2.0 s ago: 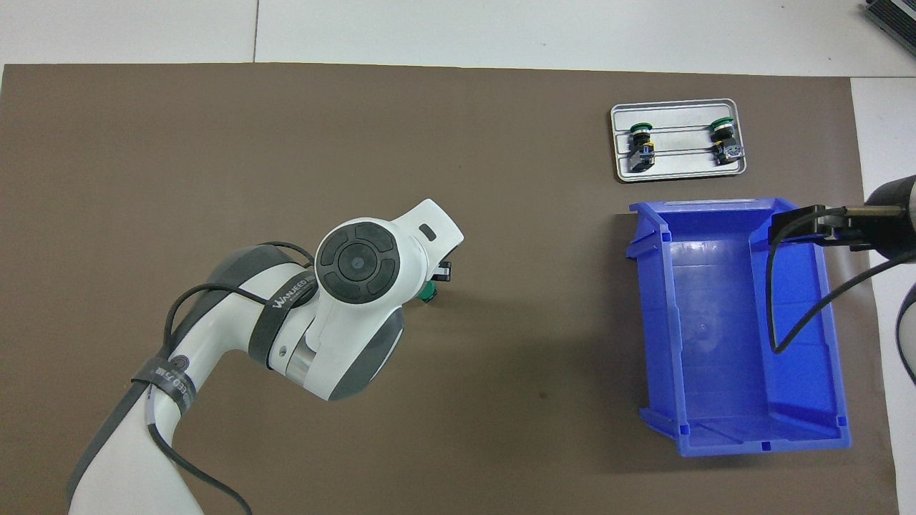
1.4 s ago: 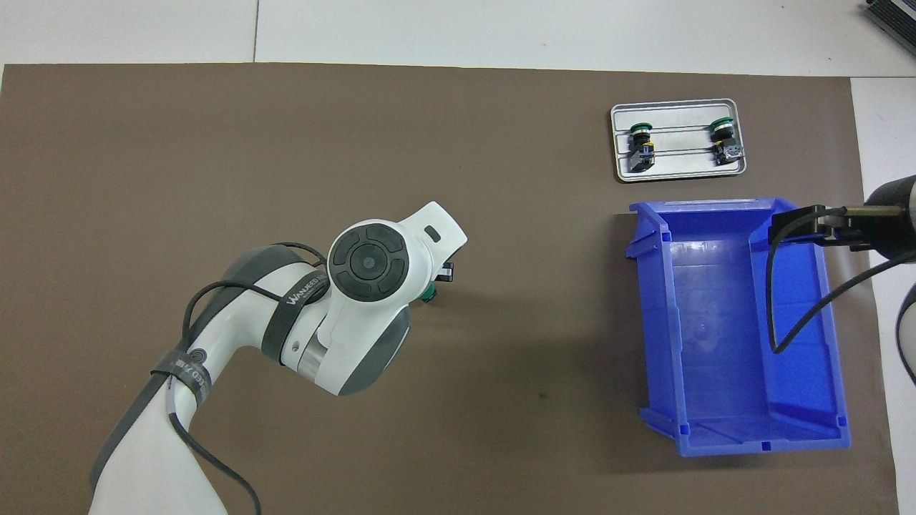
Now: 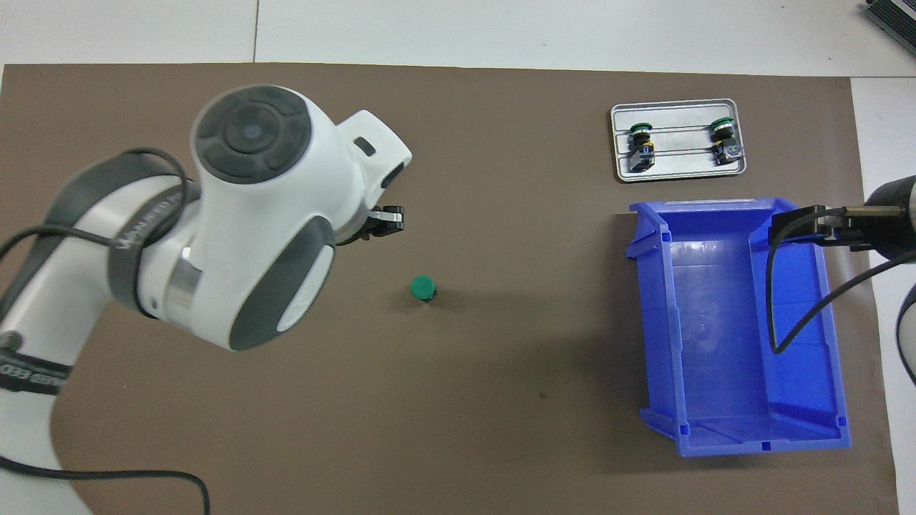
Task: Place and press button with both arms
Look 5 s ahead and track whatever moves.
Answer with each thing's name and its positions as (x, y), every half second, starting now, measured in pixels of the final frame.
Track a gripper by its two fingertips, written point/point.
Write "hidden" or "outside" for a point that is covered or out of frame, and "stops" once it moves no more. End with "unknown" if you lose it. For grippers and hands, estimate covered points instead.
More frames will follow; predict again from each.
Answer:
robot's left gripper: (367, 231)/(359, 231) (170, 221)/(102, 219) (94, 261)/(16, 257) (112, 279)/(40, 275) (116, 249)/(43, 244) (108, 233)/(31, 232) (97, 253)/(16, 252) (99, 266)/(19, 266) (91, 267)/(11, 268) stops
robot's right gripper: (853, 241)/(775, 236) (811, 250)/(737, 236) (717, 267)/(650, 245) (593, 271)/(537, 242) (506, 269)/(462, 236) (457, 294)/(418, 264) (448, 298)/(411, 268) (445, 302)/(412, 276) (436, 295)/(421, 283) (451, 284)/(436, 272) (529, 282)/(510, 272)

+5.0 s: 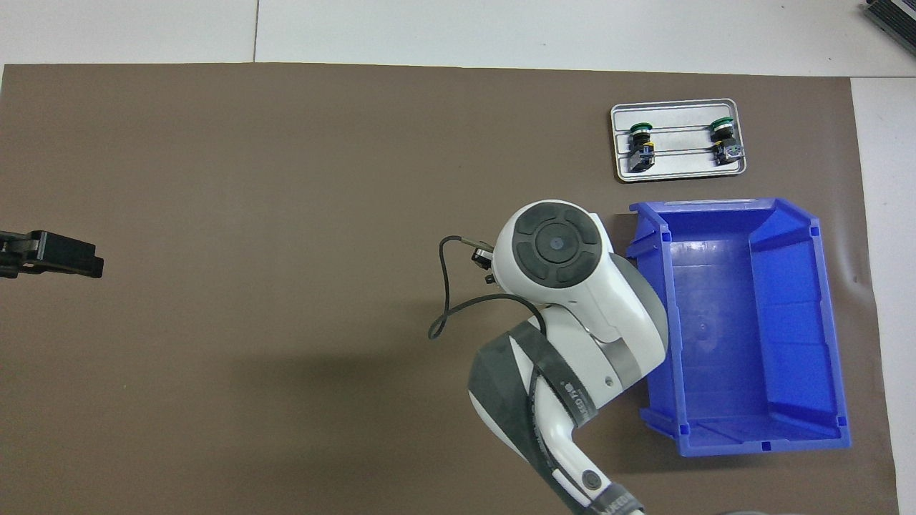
robot's right gripper: (525, 282)/(505, 273) (636, 275)/(612, 268) (738, 258)/(714, 256) (757, 249)/(735, 250) (726, 243)/(706, 245) (718, 243)/(699, 246) (743, 235)/(696, 238) (803, 232)/(740, 232) (877, 209)/(799, 205) (858, 223)/(780, 217) (858, 234)/(778, 228)

